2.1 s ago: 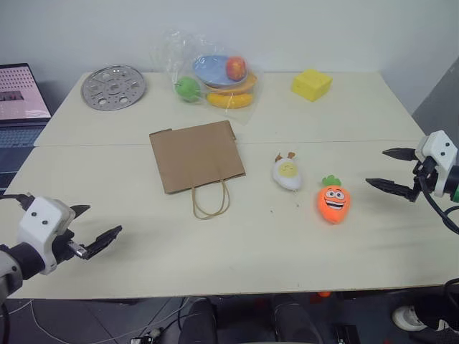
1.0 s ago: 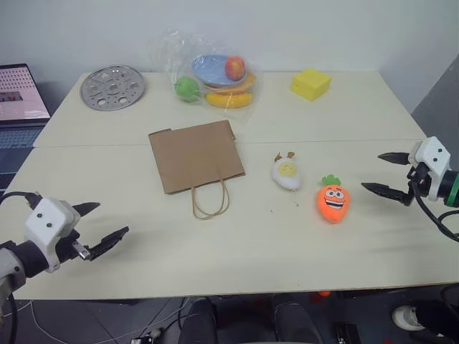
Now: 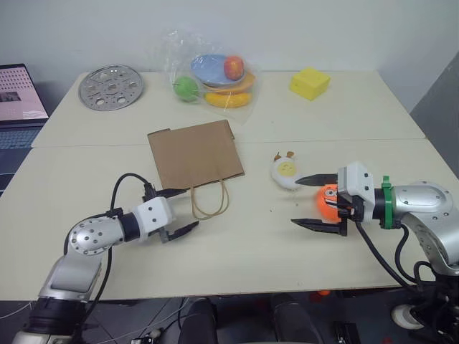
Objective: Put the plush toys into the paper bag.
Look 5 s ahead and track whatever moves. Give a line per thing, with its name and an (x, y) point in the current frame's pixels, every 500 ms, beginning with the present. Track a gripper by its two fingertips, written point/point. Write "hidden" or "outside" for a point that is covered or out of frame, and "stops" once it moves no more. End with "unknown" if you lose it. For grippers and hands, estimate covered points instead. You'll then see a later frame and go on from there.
brown paper bag: (196, 158) (196, 158) (196, 156) (196, 158) (204, 161) (210, 162) (210, 161) (207, 148) (210, 149) (213, 149) (217, 149)
left gripper: (186, 191)/(199, 223) (193, 187)/(205, 218) (198, 190)/(208, 213) (204, 206)/(205, 209) (211, 188)/(212, 191) (215, 167)/(215, 170) (203, 137)/(204, 140) (181, 78)/(182, 83) (201, 114)/(202, 119) (206, 121)/(206, 125) (210, 127)/(211, 130)
right gripper: (295, 182)/(290, 220) (284, 179)/(280, 219) (280, 178)/(277, 217) (280, 178)/(276, 218) (256, 179)/(252, 205) (230, 180)/(225, 191) (219, 185)/(218, 188) (222, 178)/(221, 181) (229, 166)/(227, 170) (259, 167)/(256, 175) (290, 168)/(284, 180)

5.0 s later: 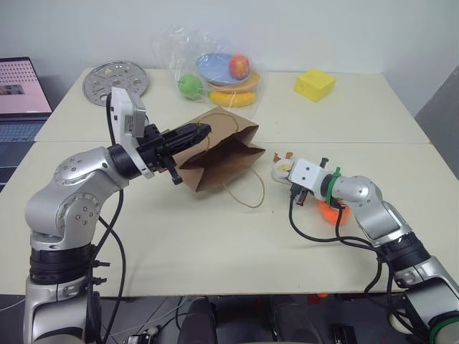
white fried-egg plush toy: (286, 171) (272, 165) (242, 164) hidden (214, 164) (214, 164) (214, 164) (214, 165) stops
orange carrot plush toy: (335, 203) (337, 204) (338, 204) (339, 204) (339, 204) (342, 206) (312, 190) (275, 171) (238, 152) (230, 153) (229, 154)
left gripper: (210, 127)/(211, 130) (211, 127)/(212, 131) (216, 128)/(217, 132) (219, 130)/(220, 133) (221, 131)/(222, 135) (222, 134)/(223, 138) (221, 133)/(222, 136) (220, 131)/(221, 134) (219, 129)/(219, 133) (218, 124)/(219, 128) (217, 124)/(218, 128)
right gripper: (290, 168)/(284, 180) (278, 162)/(274, 171) (229, 157)/(224, 167) (235, 160)/(229, 176) (316, 170)/(311, 205) (341, 197)/(334, 217) (311, 184)/(306, 200) (274, 162)/(269, 182) (237, 140)/(232, 163) (251, 142)/(248, 177) (278, 173)/(266, 194)

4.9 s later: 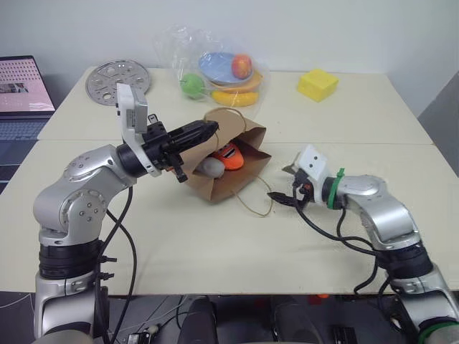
brown paper bag: (223, 153) (224, 153) (231, 151) (246, 151) (253, 151) (256, 150) (262, 148) stops
white fried-egg plush toy: (211, 167) (212, 166) (222, 160) hidden hidden hidden hidden hidden hidden hidden hidden
orange carrot plush toy: (228, 154) (230, 154) (244, 154) hidden hidden hidden hidden hidden hidden hidden hidden
left gripper: (217, 123)/(218, 127) (217, 127)/(217, 130) (224, 114)/(224, 118) (221, 108)/(227, 119) (204, 112)/(218, 135) (194, 138)/(211, 162) (212, 138)/(225, 160) (214, 129)/(230, 151) (214, 131)/(228, 151) (213, 133)/(225, 151) (219, 136)/(229, 151)
right gripper: (281, 169)/(267, 193) (265, 189)/(261, 196) (277, 152)/(275, 155) (292, 129)/(284, 138) (308, 112)/(289, 130) (341, 140)/(328, 171) (322, 153)/(315, 189) (318, 154)/(312, 191) (318, 157)/(312, 194) (317, 160)/(311, 197) (316, 159)/(310, 197)

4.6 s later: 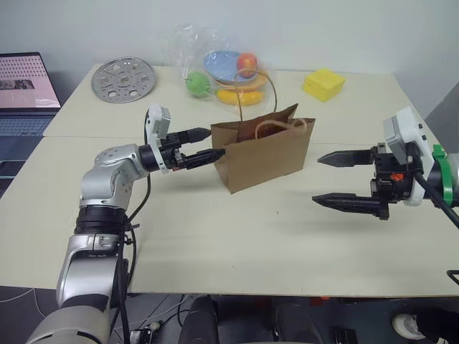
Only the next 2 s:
brown paper bag: (262, 148) (263, 149) (265, 151) (270, 156) (284, 169)
left gripper: (212, 132)/(225, 151) (221, 138)/(230, 151) (230, 143)/(236, 151) (238, 149)/(241, 153) (247, 157)/(251, 163)
right gripper: (317, 160)/(312, 198) (316, 159)/(309, 197) (315, 158)/(306, 196) (322, 157)/(311, 196) (351, 164)/(336, 202)

